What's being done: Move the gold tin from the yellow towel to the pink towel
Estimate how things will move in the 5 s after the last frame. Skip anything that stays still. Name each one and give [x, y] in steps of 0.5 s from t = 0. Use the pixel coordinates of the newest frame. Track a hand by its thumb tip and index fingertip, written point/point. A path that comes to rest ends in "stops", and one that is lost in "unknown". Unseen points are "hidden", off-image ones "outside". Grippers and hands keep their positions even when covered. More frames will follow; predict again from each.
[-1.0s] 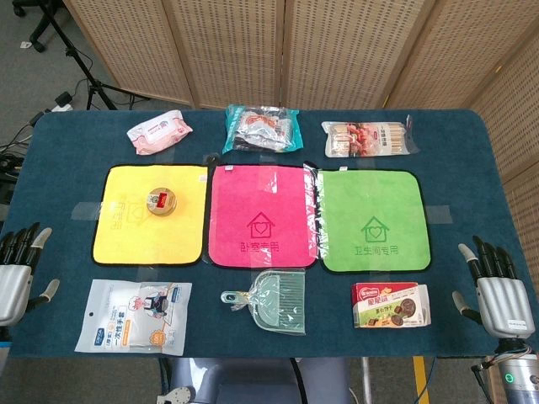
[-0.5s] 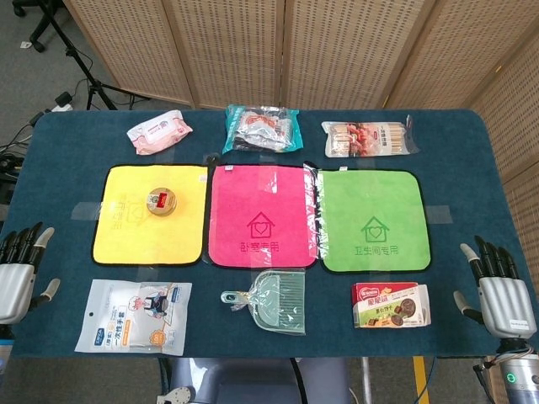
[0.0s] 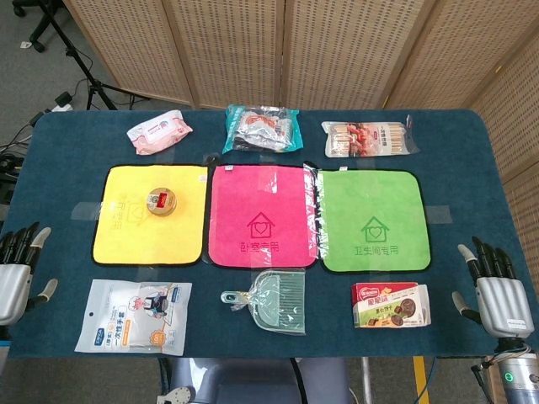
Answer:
round gold tin: [161, 201] [161, 201] [161, 201] [161, 201] [161, 201] [161, 201] [161, 201] [161, 201] [161, 201] [166, 202] [177, 205]
left robot hand: [55, 281]/[48, 229] [62, 279]/[55, 229] [75, 261]/[61, 214] [84, 236]/[71, 199] [100, 218]/[92, 188] [119, 210]/[112, 185] [130, 209]/[124, 185] [139, 208]/[134, 184] [149, 210]/[145, 184] [159, 212]/[155, 186] [170, 214]/[167, 188]
right robot hand: [455, 294]/[460, 246] [456, 295]/[461, 247] [456, 295]/[461, 247] [454, 294]/[459, 247] [452, 293]/[457, 247] [451, 294]/[454, 247] [449, 294]/[452, 248] [447, 294]/[449, 249] [441, 297]/[441, 252] [437, 300]/[435, 253] [433, 302]/[430, 256]

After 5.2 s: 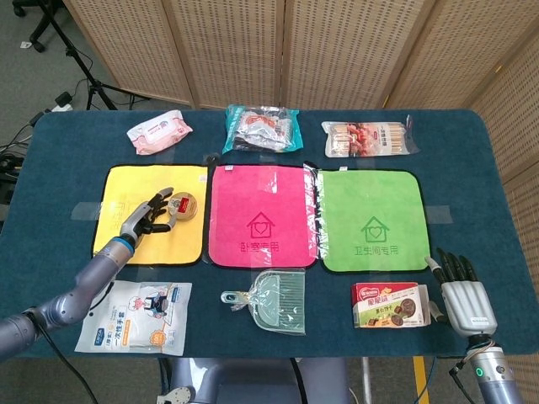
round gold tin: [182, 206] [196, 210] [209, 214] [221, 218] [235, 221] [243, 224] [249, 225] stops
left robot hand: [174, 215]/[172, 189] [187, 219]/[185, 192] [199, 224]/[198, 195] [211, 230]/[211, 201] [224, 235]/[225, 206] [232, 237]/[232, 208] [241, 240]/[243, 210] [237, 237]/[240, 205] [198, 229]/[201, 192] [126, 247]/[122, 201] [89, 275]/[85, 229]
right robot hand: [430, 303]/[427, 258] [428, 304]/[424, 259] [425, 305]/[420, 260] [423, 306]/[418, 261] [419, 308]/[414, 263] [417, 310]/[409, 266] [416, 311]/[408, 267] [415, 313]/[406, 270] [418, 310]/[410, 266] [426, 302]/[423, 257] [431, 300]/[429, 253]

